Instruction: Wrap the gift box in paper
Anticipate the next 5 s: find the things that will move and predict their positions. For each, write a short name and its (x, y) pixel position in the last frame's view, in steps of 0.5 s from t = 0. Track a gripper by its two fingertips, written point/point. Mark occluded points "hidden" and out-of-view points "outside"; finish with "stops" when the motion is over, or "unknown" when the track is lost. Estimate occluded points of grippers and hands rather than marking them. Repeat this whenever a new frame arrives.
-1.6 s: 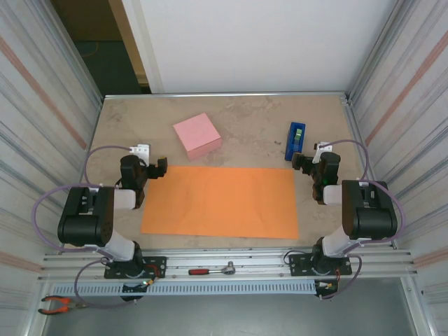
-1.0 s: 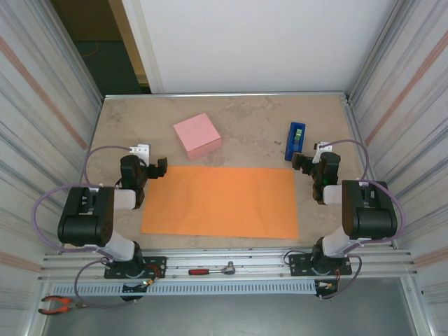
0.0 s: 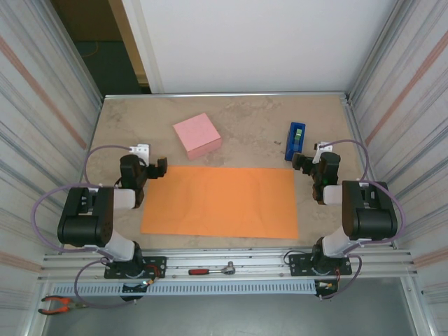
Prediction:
pink gift box: (198, 136) (203, 135) (208, 134) (217, 134) (224, 134) (224, 134) (223, 135) (222, 148) (223, 163) (224, 177) (225, 191)
robot's left gripper: (138, 156)/(161, 158) (135, 137)/(158, 135) (172, 134)/(189, 127) (201, 128)/(217, 125) (197, 129)/(213, 126) (203, 135)/(215, 130) (207, 137)/(216, 133) (204, 152)/(215, 149) (203, 189)/(215, 188) (203, 194)/(216, 192) (187, 181)/(199, 175)
robot's right gripper: (299, 154)/(322, 156) (331, 123)/(350, 138) (295, 125)/(311, 138) (276, 135)/(292, 145) (244, 125)/(258, 133) (233, 129)/(244, 136) (234, 134)/(240, 139) (233, 149)/(240, 152) (233, 185)/(240, 187) (229, 192)/(244, 197) (256, 176)/(263, 180)

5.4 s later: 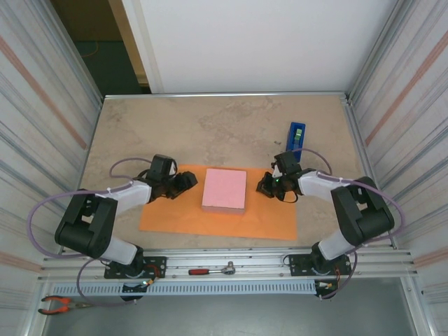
pink gift box: (224, 190) (216, 177) (214, 165) stops
orange wrapping paper: (220, 201) (214, 187) (211, 176) stops
robot's left gripper: (185, 188)/(195, 182) (178, 178)/(187, 171) (172, 165)/(183, 159) (180, 162)/(193, 157) (187, 173)/(199, 168) (195, 171)/(204, 167) (197, 175)/(206, 171) (197, 176)/(206, 173) (197, 174)/(207, 171) (197, 173)/(207, 170) (193, 170)/(205, 166)
robot's right gripper: (257, 190)/(257, 190) (249, 175)/(249, 175) (251, 159)/(251, 159) (229, 155)/(241, 160) (223, 166)/(236, 172) (225, 165)/(232, 169) (228, 169)/(234, 172) (228, 170)/(233, 173) (229, 169)/(234, 172) (228, 168)/(234, 171) (233, 167)/(244, 174)

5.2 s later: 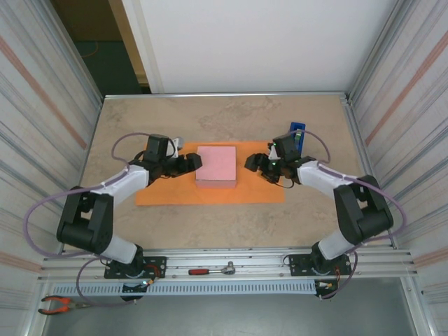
orange wrapping paper: (211, 173) (211, 173) (211, 173) (210, 173) (209, 172) (209, 172) (206, 171) (198, 171) (194, 171) (199, 171) (206, 172)
robot's left gripper: (189, 167)/(202, 163) (183, 176)/(200, 170) (184, 176)/(201, 171) (184, 177)/(201, 172) (184, 176)/(202, 171) (186, 171)/(203, 166) (191, 162)/(207, 158) (205, 153)/(221, 148) (214, 156)/(224, 153) (212, 151)/(212, 151) (211, 155)/(214, 154)
robot's right gripper: (246, 166)/(258, 173) (272, 189)/(286, 196) (276, 194)/(287, 200) (266, 193)/(275, 197) (257, 178)/(268, 183) (264, 173)/(273, 178) (250, 170)/(250, 170) (228, 178)/(228, 178) (226, 180)/(227, 180) (232, 165)/(244, 167) (259, 174)/(272, 181)

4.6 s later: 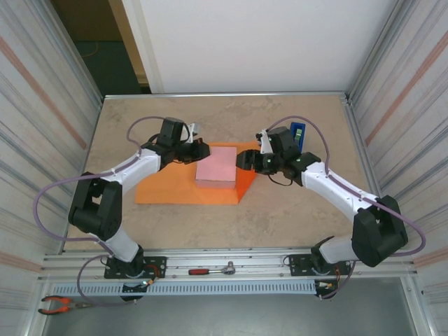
orange wrapping paper: (200, 171) (208, 172) (211, 173) (211, 173) (209, 172) (209, 172) (209, 172) (209, 171) (197, 171) (193, 170) (192, 170)
robot's left gripper: (211, 152)/(211, 152) (212, 156)/(216, 154) (213, 157)/(218, 156) (213, 158)/(218, 157) (212, 159)/(218, 157) (212, 158)/(218, 157) (212, 159)/(218, 157) (212, 160)/(218, 158) (214, 154)/(223, 152) (222, 146)/(234, 144) (223, 153)/(232, 151)
robot's right gripper: (236, 162)/(248, 164) (265, 176)/(278, 184) (271, 183)/(282, 192) (272, 186)/(284, 195) (271, 190)/(282, 199) (260, 182)/(272, 189) (264, 164)/(272, 170) (271, 181)/(272, 181) (248, 176)/(248, 176) (234, 177)/(234, 177) (232, 177)/(232, 177)

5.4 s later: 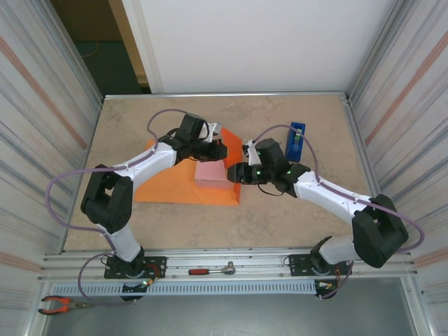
pink gift box: (216, 167) (212, 165) (212, 165) (211, 165) (211, 165) (215, 166) (222, 168) stops
orange wrapping paper: (192, 170) (190, 171) (189, 172) (189, 172) (190, 172) (193, 171) (200, 173) stops
robot's left gripper: (228, 154)/(228, 154) (215, 153)/(215, 153) (207, 160)/(207, 160) (188, 159)/(201, 155) (187, 164)/(203, 159) (195, 166)/(204, 163) (204, 168)/(212, 166) stops
robot's right gripper: (227, 174)/(234, 174) (235, 158)/(239, 159) (217, 159)/(220, 159) (215, 165)/(217, 165) (215, 165)/(216, 165) (218, 166)/(219, 166) (242, 159)/(244, 160) (234, 150)/(234, 150) (230, 156)/(230, 156) stops

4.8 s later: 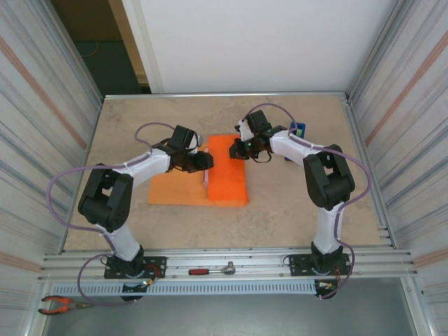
orange wrapping paper: (201, 172) (202, 171) (202, 171) (203, 171) (203, 171) (203, 171) (204, 169) (205, 168) (204, 167) (204, 168) (208, 165)
robot's left gripper: (204, 166)/(212, 165) (206, 165)/(212, 164) (206, 165)/(212, 164) (207, 165)/(213, 164) (174, 164)/(185, 159) (150, 192)/(163, 181) (164, 185)/(177, 176) (166, 157)/(180, 150) (163, 161)/(168, 158) (163, 167)/(165, 165) (167, 165)/(167, 165)
robot's right gripper: (230, 156)/(230, 156) (230, 154)/(230, 154) (230, 147)/(230, 147) (231, 152)/(231, 152) stops

